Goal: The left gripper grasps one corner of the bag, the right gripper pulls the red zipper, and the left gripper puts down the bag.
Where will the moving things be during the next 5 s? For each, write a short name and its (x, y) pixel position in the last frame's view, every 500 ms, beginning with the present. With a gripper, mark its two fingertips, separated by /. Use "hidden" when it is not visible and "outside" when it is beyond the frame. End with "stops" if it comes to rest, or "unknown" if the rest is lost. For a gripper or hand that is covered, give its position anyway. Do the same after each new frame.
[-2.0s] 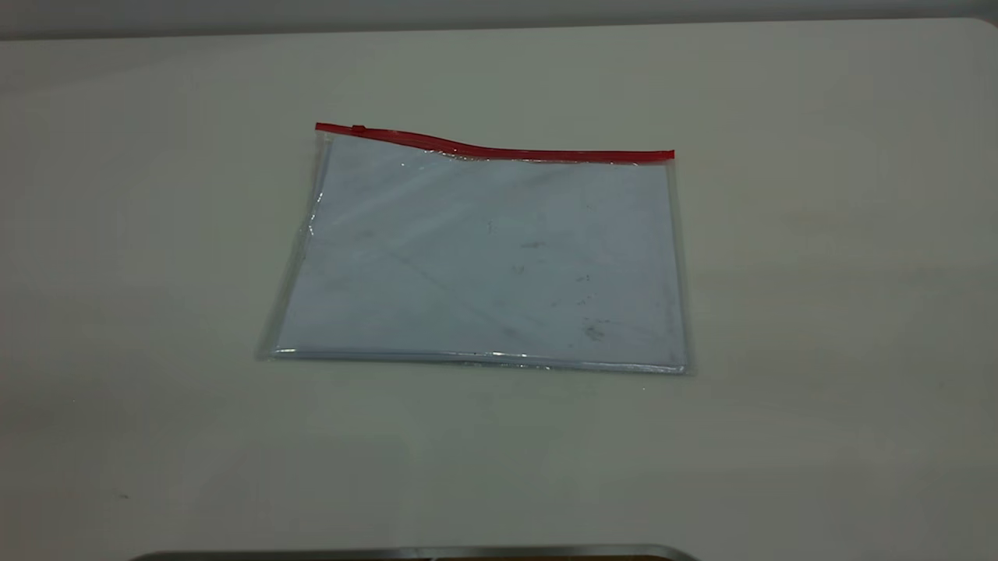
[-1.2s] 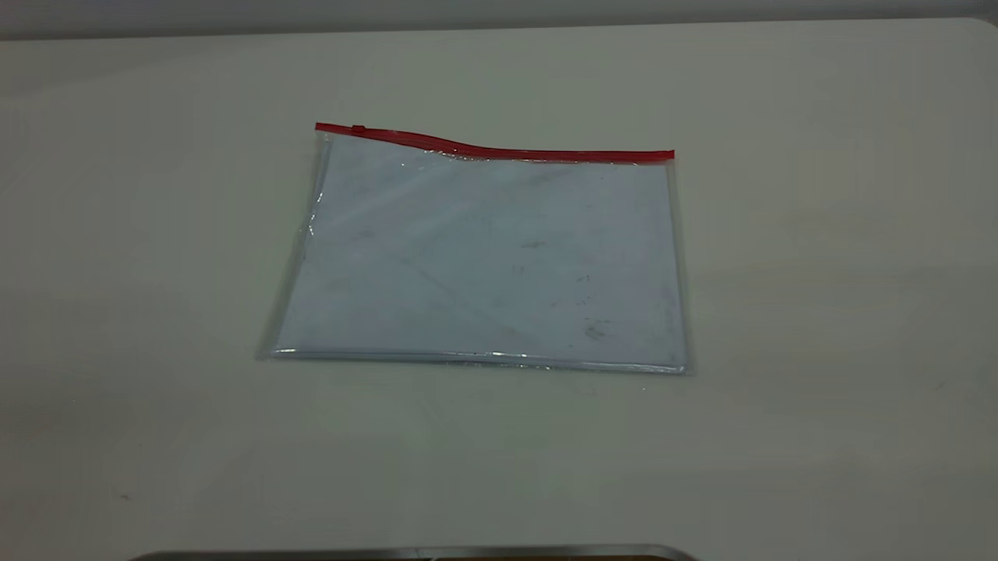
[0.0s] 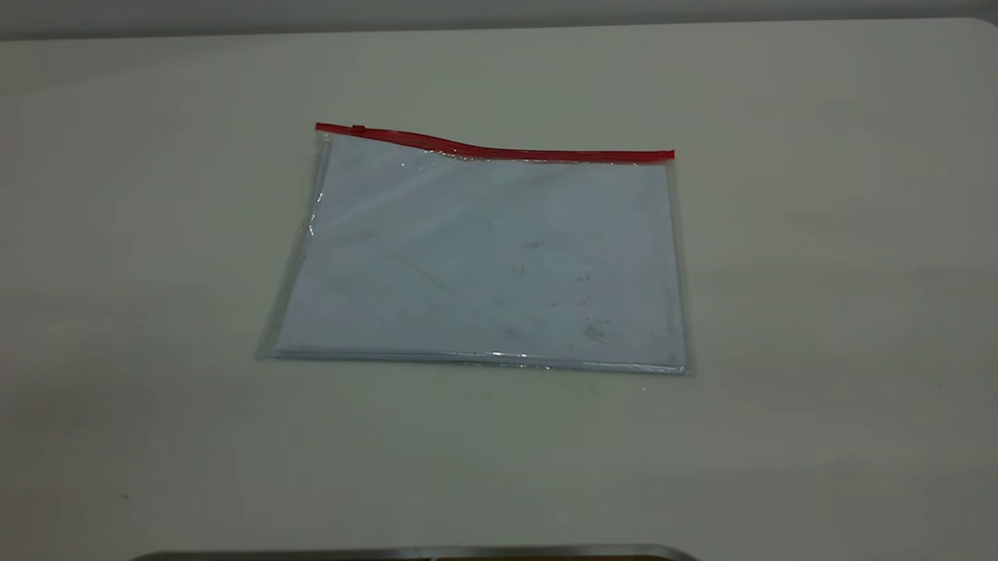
clear plastic bag with red zipper: (485, 254) (485, 254) (485, 254) (485, 254) (485, 254) (501, 260) (508, 237) (488, 120) (536, 150) (603, 216) (640, 258)
robot's left gripper: outside outside (144, 4)/outside (273, 119)/(307, 104) (316, 121)/(347, 109) (353, 165)/(383, 156) (385, 160)/(392, 158) outside outside (503, 73)/(506, 73) (510, 185)/(514, 185)
robot's right gripper: outside outside outside outside outside outside outside outside outside outside (914, 32)/(969, 31)

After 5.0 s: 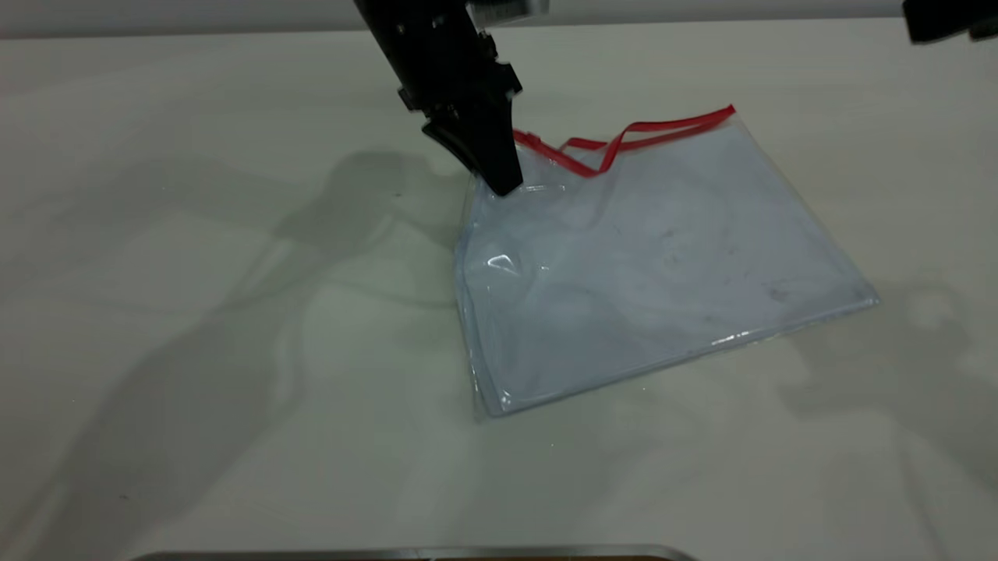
clear plastic bag with red zipper: (649, 260) (542, 237) (570, 285) (575, 246) (557, 225) (540, 218) (542, 217) (544, 217) (542, 219) (541, 220) (514, 204)
robot's left gripper: (512, 190)/(516, 191) (448, 114)/(451, 116) (447, 173)/(449, 175) (465, 106)/(467, 111) (398, 61)/(399, 65) (419, 71)/(419, 75) (419, 70)/(419, 74) (425, 70)/(425, 74) (426, 73)/(427, 78) (426, 73)/(426, 77) (408, 38)/(409, 42)
robot's right gripper: (919, 23)/(973, 21) (875, 31)/(925, 30) (851, 45)/(899, 47) (755, 31)/(792, 36) (633, 9)/(663, 11) (498, 38)/(529, 25) (452, 26)/(482, 12) (427, 46)/(455, 34) (424, 32)/(444, 24) (418, 38)/(424, 35) (421, 16)/(423, 15)

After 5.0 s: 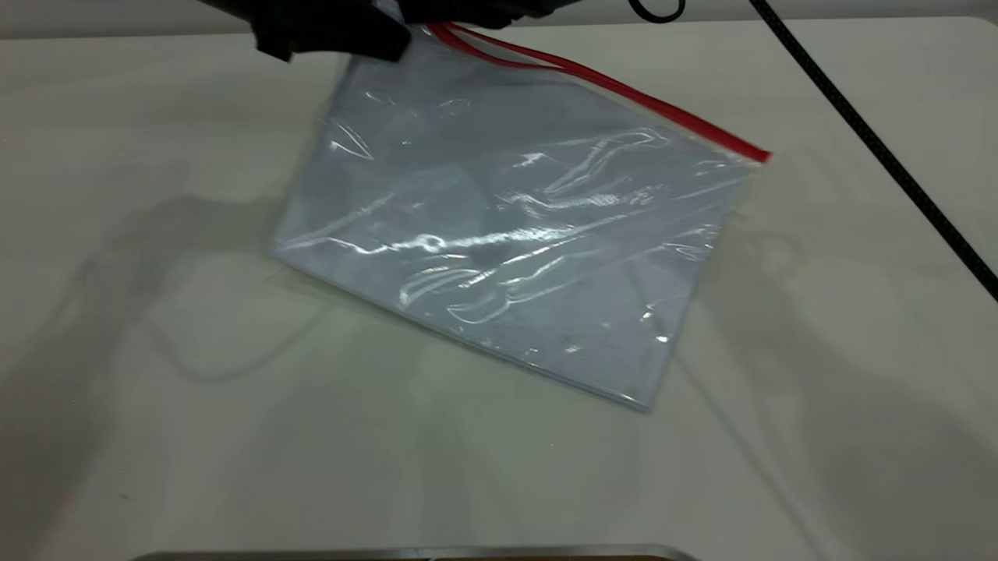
clear plastic bag with red zipper: (511, 203) (399, 166) (352, 145) (331, 108) (356, 100) (414, 160) (472, 219) (482, 229) stops
robot's left gripper: (403, 33)/(404, 36) outside outside outside outside (372, 27)/(405, 34) outside outside outside outside outside
robot's right gripper: (421, 12)/(424, 11) outside (495, 87)/(498, 86) (599, 180)/(601, 180) (633, 142)/(653, 133) outside outside outside outside outside outside

